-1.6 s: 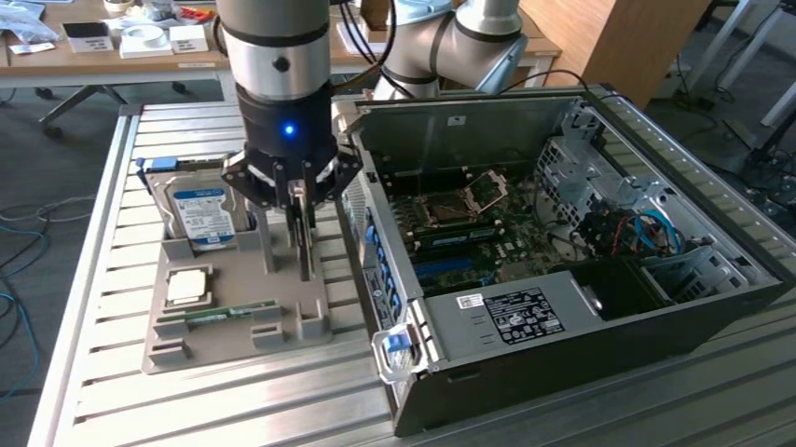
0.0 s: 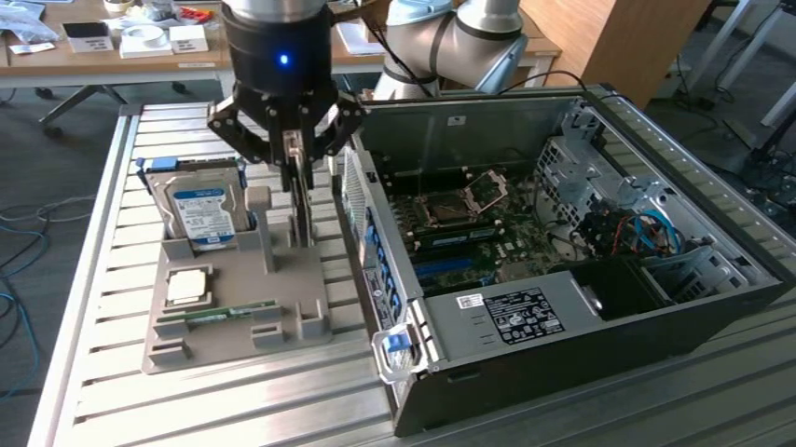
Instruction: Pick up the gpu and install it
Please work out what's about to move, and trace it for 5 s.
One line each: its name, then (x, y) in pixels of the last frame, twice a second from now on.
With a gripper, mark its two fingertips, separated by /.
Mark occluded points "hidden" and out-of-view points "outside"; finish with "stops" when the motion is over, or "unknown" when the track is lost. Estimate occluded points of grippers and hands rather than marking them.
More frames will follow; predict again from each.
graphics card: (300, 195) (299, 187) (298, 179) (298, 171) (297, 164) (297, 164) (303, 161) (315, 158) (336, 157) (356, 155) (376, 152)
gripper: (307, 186)/(290, 187) (306, 169)/(288, 171) (305, 162)/(287, 164) (305, 161)/(287, 163) (305, 156)/(287, 157) (305, 155)/(287, 157) (308, 155)/(291, 157) (321, 154)/(303, 155) (339, 152)/(322, 153) (357, 150)/(340, 152) (376, 148)/(360, 150)

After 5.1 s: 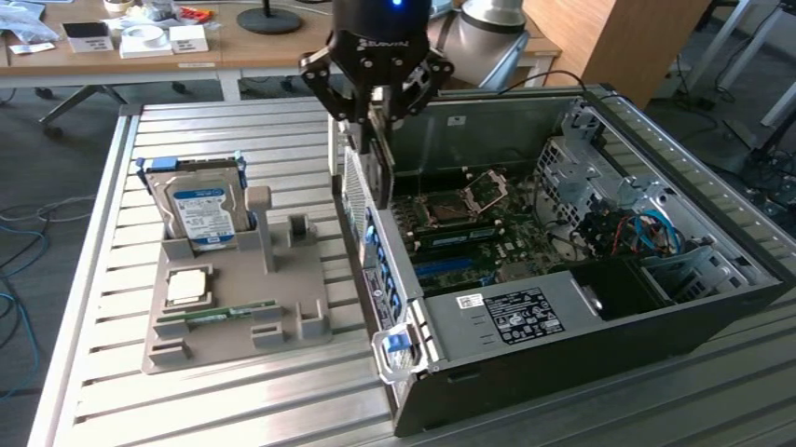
graphics card: (381, 151) (403, 150) (423, 148) (442, 146) (462, 144) (481, 142) (498, 140) (515, 137) (536, 135) (558, 132) (561, 131)
gripper: (380, 148)/(364, 149) (401, 146)/(385, 147) (422, 143)/(407, 145) (442, 141)/(427, 143) (461, 139)/(447, 141) (480, 137)/(466, 139) (498, 136)/(485, 137) (516, 134)/(503, 135) (541, 131)/(528, 133) (565, 129)/(553, 130) (571, 128)/(559, 130)

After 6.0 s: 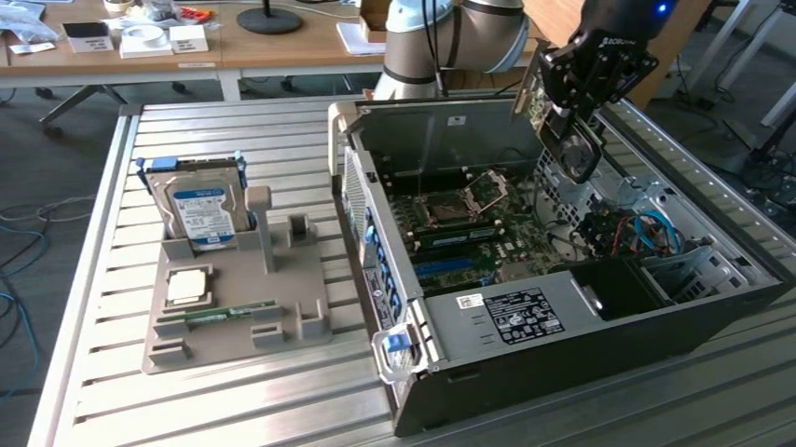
graphics card: (565, 130) (563, 130) (562, 130) (560, 130) (557, 130) (555, 131) (553, 132) (551, 132) stops

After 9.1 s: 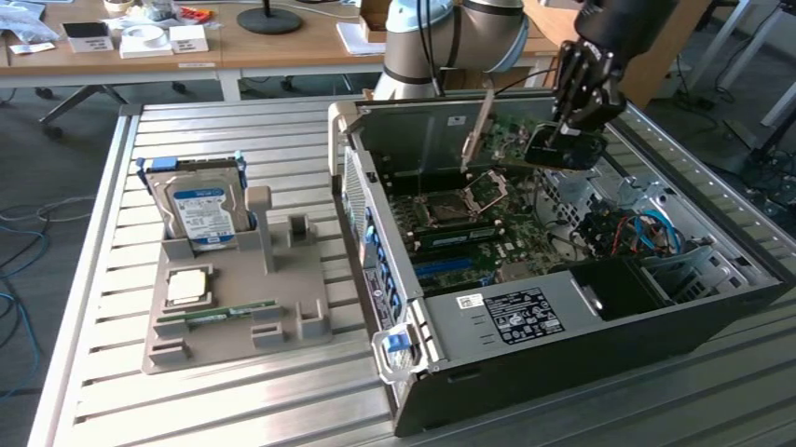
graphics card: (539, 142) (538, 144) (537, 145) (536, 147) (535, 148) (534, 149) (529, 153) (525, 156) (524, 159) (521, 160) (517, 163)
gripper: (552, 136)/(556, 145) (551, 137)/(556, 146) (550, 139)/(556, 148) (549, 140)/(556, 148) (549, 140)/(556, 149) (548, 141)/(555, 149) (543, 144)/(550, 153) (540, 147)/(547, 156) (538, 150)/(545, 159) (538, 150)/(545, 159) (531, 153)/(538, 162)

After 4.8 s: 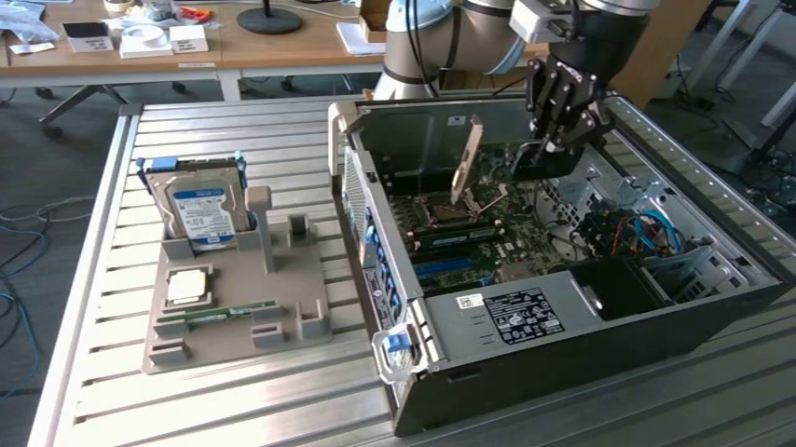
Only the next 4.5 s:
graphics card: (519, 161) (515, 165) (511, 169) (507, 173) (504, 176) stops
gripper: (534, 152)/(540, 161) (529, 157)/(535, 166) (527, 160)/(533, 169) (523, 162)/(530, 172) (517, 167)/(524, 176) stops

